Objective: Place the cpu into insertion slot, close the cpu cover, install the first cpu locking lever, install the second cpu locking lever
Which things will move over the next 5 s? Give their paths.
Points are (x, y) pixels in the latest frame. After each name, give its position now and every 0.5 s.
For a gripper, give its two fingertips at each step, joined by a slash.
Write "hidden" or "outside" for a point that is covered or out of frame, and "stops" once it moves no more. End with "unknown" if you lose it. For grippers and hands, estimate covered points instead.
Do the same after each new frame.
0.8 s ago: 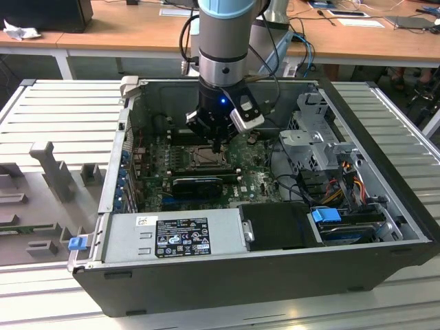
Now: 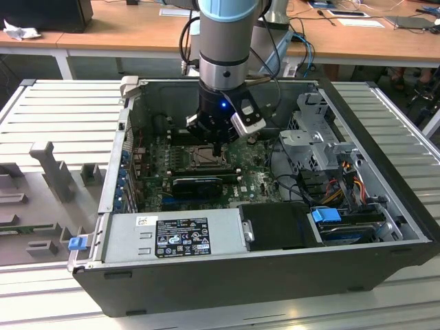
gripper: (217, 155)/(217, 155) (217, 158)/(216, 158) (214, 160)/(213, 160) (204, 162)/(204, 162) (203, 163)/(203, 163) (203, 163)/(202, 163) (200, 164)/(200, 164) (198, 165)/(197, 165) (192, 165)/(192, 165) (191, 167)/(191, 167) (191, 169)/(191, 169)

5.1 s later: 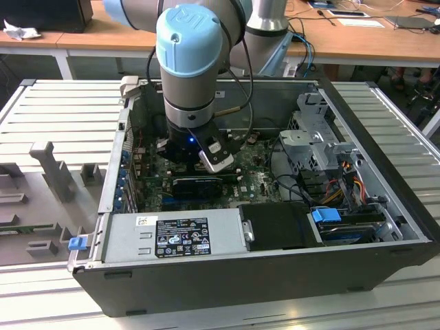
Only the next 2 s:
gripper: (191, 169)/(191, 169) (190, 169)/(190, 169) (190, 168)/(189, 168) (189, 165)/(189, 165) (189, 158)/(189, 158)

